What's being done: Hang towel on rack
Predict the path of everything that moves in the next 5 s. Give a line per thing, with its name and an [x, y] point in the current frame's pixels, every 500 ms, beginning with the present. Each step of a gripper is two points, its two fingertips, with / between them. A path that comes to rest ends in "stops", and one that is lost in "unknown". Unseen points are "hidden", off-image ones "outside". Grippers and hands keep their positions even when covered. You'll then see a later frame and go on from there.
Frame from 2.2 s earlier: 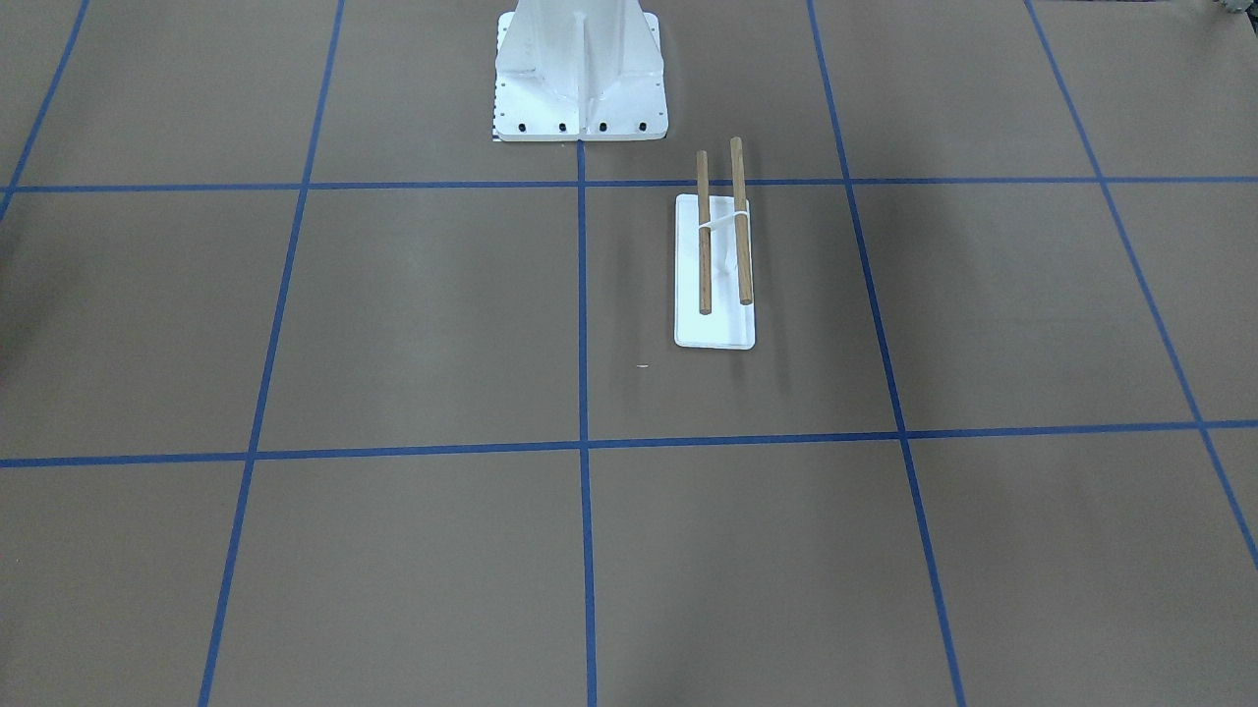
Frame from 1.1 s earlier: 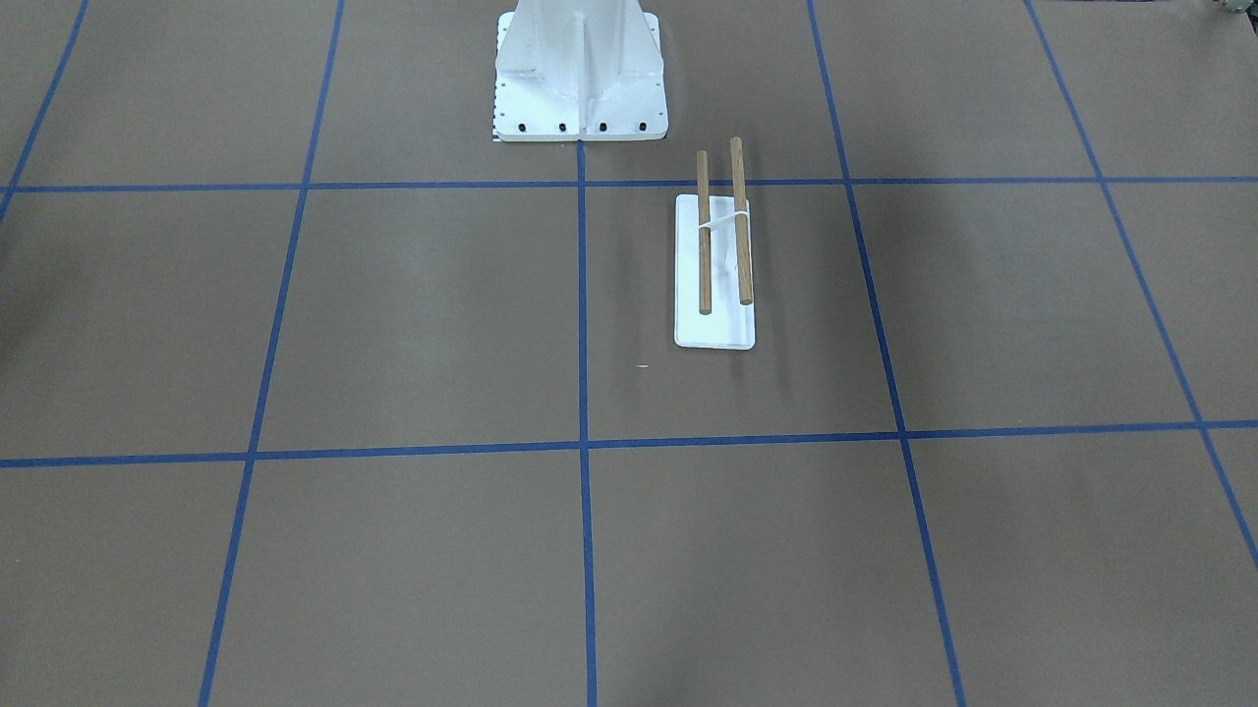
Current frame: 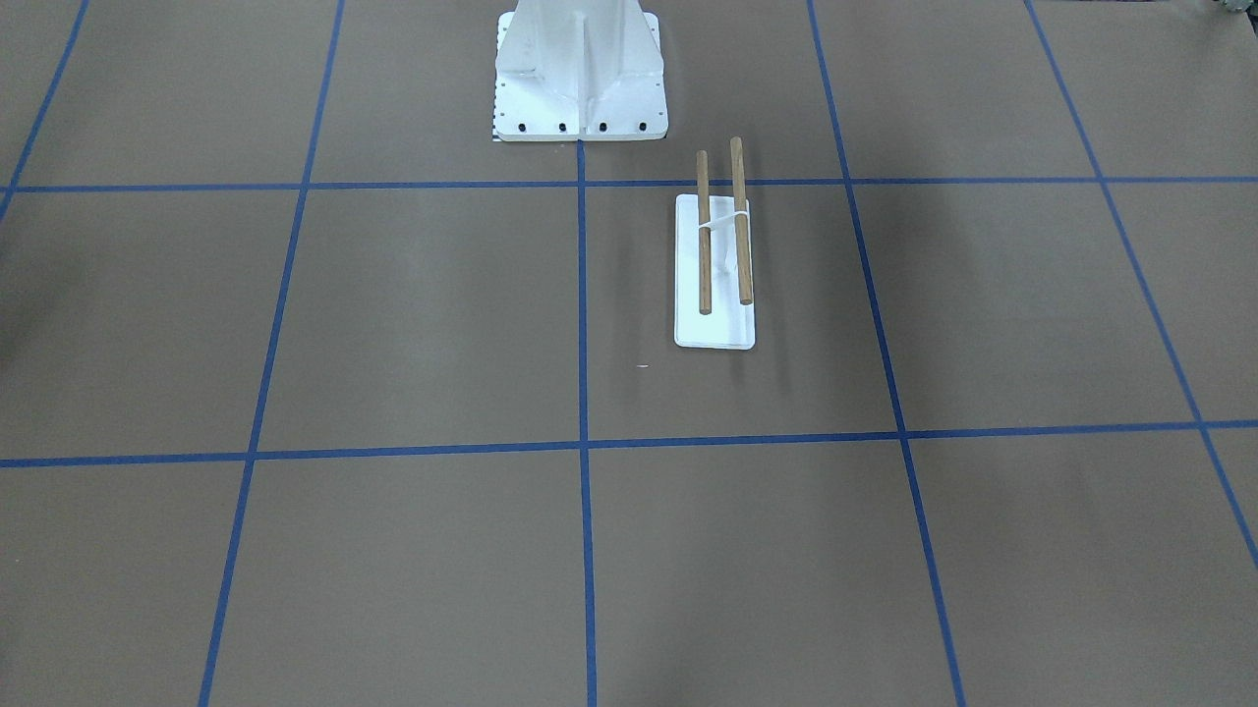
blue towel: hidden hidden hidden hidden hidden hidden [456, 420] [518, 365] [580, 309] [609, 284] [613, 283]
robot's left gripper: outside outside outside outside/[1254, 278] outside/[1201, 302] [1142, 371]/[1066, 340] [950, 366]/[882, 355] [825, 348]/[771, 374] [728, 322]/[684, 366] [675, 297]/[632, 344] [642, 286]/[603, 320]
robot's right gripper: outside outside outside outside outside [218, 470]/[214, 474] [430, 381]/[425, 384] [535, 276]/[530, 279] [586, 237]/[581, 241] [612, 219]/[607, 223] [620, 216]/[616, 219]

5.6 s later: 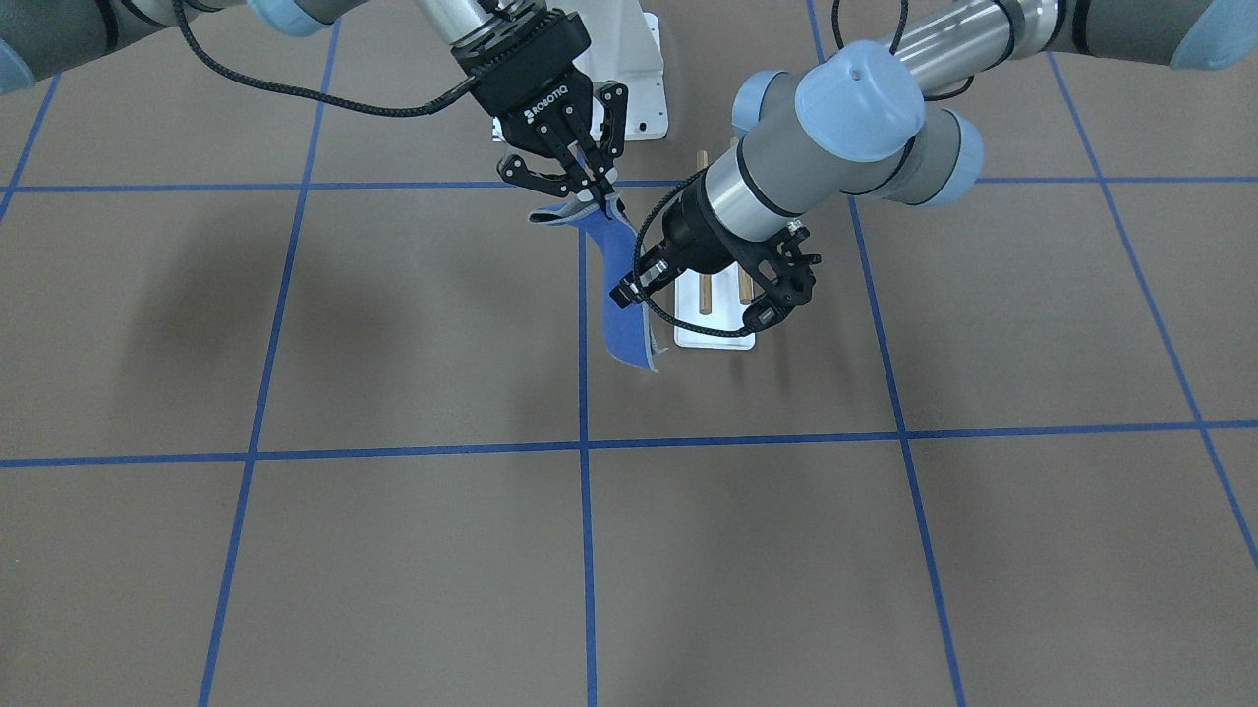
blue towel: [617, 281] [634, 302] [652, 324] [651, 263] [667, 211] [691, 209] [715, 212] [715, 227] [715, 241] [717, 253] [724, 258]
robot's left gripper: [618, 301]/[615, 304] [622, 312]/[621, 313] [648, 330]/[647, 331] [654, 249]/[653, 250] [670, 194]/[668, 194] [696, 172]/[695, 172] [718, 185]/[717, 184] [720, 188]/[719, 188] [731, 231]/[729, 230] [738, 266]/[697, 248] [774, 290]/[707, 261]
robot's right gripper: [618, 212]/[613, 215] [615, 184]/[572, 213] [560, 170]/[478, 213] [454, 282]/[367, 307] [350, 377]/[256, 402] [229, 444]/[127, 479] [149, 469]/[41, 512] [137, 471]/[27, 513] stops

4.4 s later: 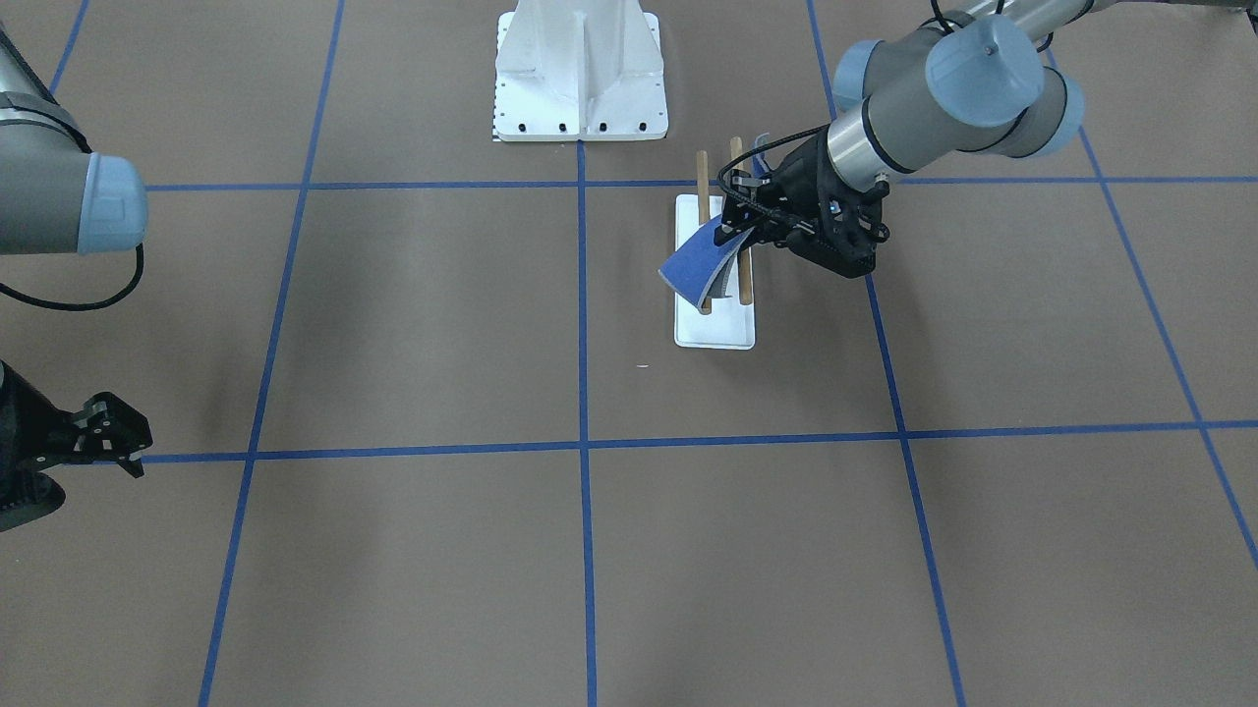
robot's left gripper: [732, 259]/[703, 247] [763, 282]/[698, 253] [793, 306]/[723, 280] [893, 347]/[818, 329] [1100, 374]/[1006, 355] outside/[1207, 332] outside outside stops
robot's right gripper: [134, 471]/[24, 513] [135, 470]/[25, 512] [81, 478]/outside outside outside outside outside outside outside stops

